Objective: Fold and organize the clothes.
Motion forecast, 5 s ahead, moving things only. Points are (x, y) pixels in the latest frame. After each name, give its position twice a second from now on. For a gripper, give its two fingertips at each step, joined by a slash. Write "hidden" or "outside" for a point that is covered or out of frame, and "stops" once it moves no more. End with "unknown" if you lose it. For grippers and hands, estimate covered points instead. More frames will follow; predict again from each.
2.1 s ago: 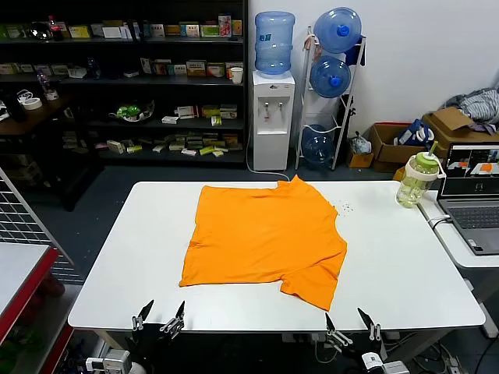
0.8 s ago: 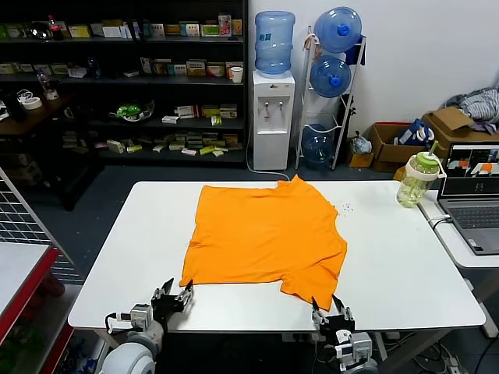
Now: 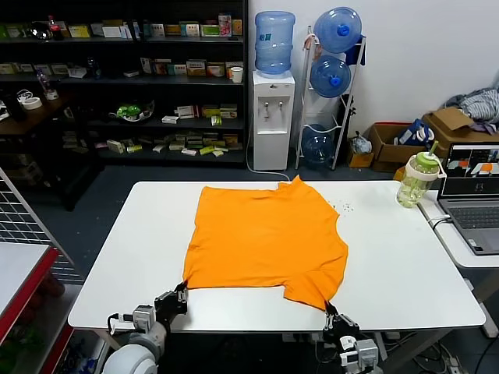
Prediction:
orange T-shirt: (267, 242) (269, 259) (270, 256) (270, 244) (270, 239) (270, 239) (270, 239) (270, 239) (270, 239) (270, 241) (269, 253)
robot's left gripper: (184, 280)/(186, 280) (179, 303)/(181, 303) (185, 283)/(187, 283) (185, 250)/(187, 250) (180, 239)/(190, 240) (170, 255)/(196, 256) (174, 266)/(201, 267) (179, 265)/(200, 265) (188, 266)/(193, 266) (185, 263)/(187, 263) (178, 277)/(179, 277)
robot's right gripper: (331, 304)/(329, 305) (341, 326)/(338, 326) (342, 286)/(340, 286) (338, 245)/(336, 245) (334, 231)/(324, 231) (353, 254)/(326, 257) (354, 276)/(327, 279) (346, 277)/(333, 278) (344, 279)/(342, 280) (349, 279)/(347, 279) (360, 297)/(357, 298)

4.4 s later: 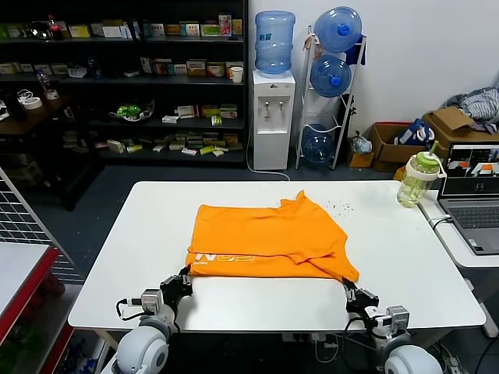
orange T-shirt: (270, 239) (270, 250) (269, 262) (269, 273) (269, 273) (269, 273) (269, 273) (269, 273) (269, 272) (267, 274) (267, 283)
robot's left gripper: (187, 263)/(189, 263) (178, 272)/(180, 272) (176, 301)/(179, 301) (168, 286)/(187, 288) (171, 230)/(197, 230) (172, 227)/(196, 227) (174, 231)/(198, 232) (184, 232)/(194, 232) (189, 227)/(191, 227) (186, 227)/(187, 227) (189, 245)/(191, 245)
robot's right gripper: (347, 278)/(344, 279) (358, 292)/(355, 292) (368, 314)/(363, 315) (377, 278)/(354, 280) (351, 222)/(325, 222) (325, 215)/(301, 215) (314, 216)/(292, 217) (304, 219)/(295, 220) (301, 214)/(299, 215) (317, 224)/(315, 224) (330, 248)/(327, 248)

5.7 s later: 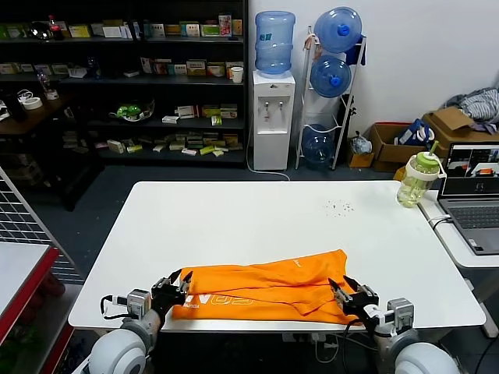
orange T-shirt: (270, 290) (270, 290) (270, 290) (262, 288) (242, 285) (181, 280) (169, 279) (189, 281) (195, 281) stops
robot's left gripper: (182, 269)/(193, 271) (168, 277)/(195, 280) (173, 284)/(194, 286) (183, 284)/(187, 284) (163, 271)/(165, 271) (92, 249)/(94, 250) (112, 252)/(114, 253) (186, 262)/(188, 262) (218, 263)/(224, 263) (187, 260)/(209, 262) (144, 263)/(170, 265)
robot's right gripper: (346, 278)/(330, 281) (357, 285)/(327, 289) (359, 287)/(329, 291) (362, 286)/(331, 289) (359, 281)/(328, 283) (351, 272)/(321, 275) (352, 275)/(321, 277) (357, 282)/(326, 283) (357, 284)/(326, 284) (355, 282)/(324, 282) (351, 282)/(321, 282)

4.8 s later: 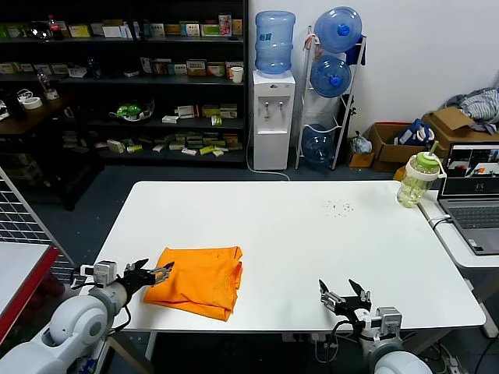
orange T-shirt: (196, 281) (196, 281) (196, 281) (196, 281) (182, 277) (125, 263) (147, 263) (180, 264) (221, 266) (262, 267) (278, 268)
robot's left gripper: (151, 259)/(178, 261) (142, 267)/(167, 270) (149, 270)/(165, 271) (159, 268)/(161, 268) (150, 258)/(151, 258) (93, 241)/(95, 241) (112, 246)/(114, 246) (235, 255)/(236, 255) (296, 250)/(298, 250) (311, 244)/(318, 244) (228, 224)/(249, 223)
robot's right gripper: (351, 282)/(321, 282) (352, 282)/(322, 282) (352, 282)/(322, 282) (352, 282)/(322, 282) (356, 274)/(326, 274) (371, 264)/(340, 264) (381, 267)/(348, 267) (398, 283)/(363, 279) (400, 287)/(366, 283) (397, 278)/(364, 275) (403, 258)/(370, 258)

